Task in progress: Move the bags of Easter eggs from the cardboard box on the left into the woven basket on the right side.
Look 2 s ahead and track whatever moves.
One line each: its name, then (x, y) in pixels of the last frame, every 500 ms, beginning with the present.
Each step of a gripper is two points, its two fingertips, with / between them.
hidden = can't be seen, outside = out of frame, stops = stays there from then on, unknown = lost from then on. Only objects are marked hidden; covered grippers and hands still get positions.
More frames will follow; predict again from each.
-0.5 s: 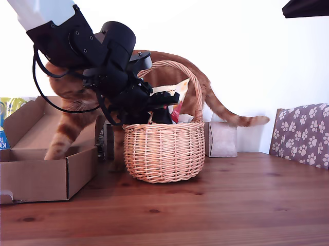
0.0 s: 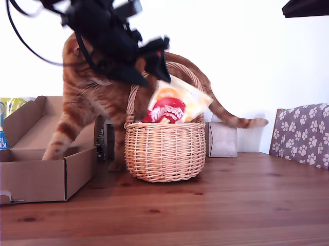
left gripper: (150, 87)/(170, 83) (151, 79)/(163, 75) (114, 57)/(118, 53) (49, 46)/(53, 42) outside
right gripper: (286, 18)/(282, 9) (287, 25)/(283, 17) (294, 32)/(290, 25) (299, 21)/(295, 15) (295, 11)/(291, 5)

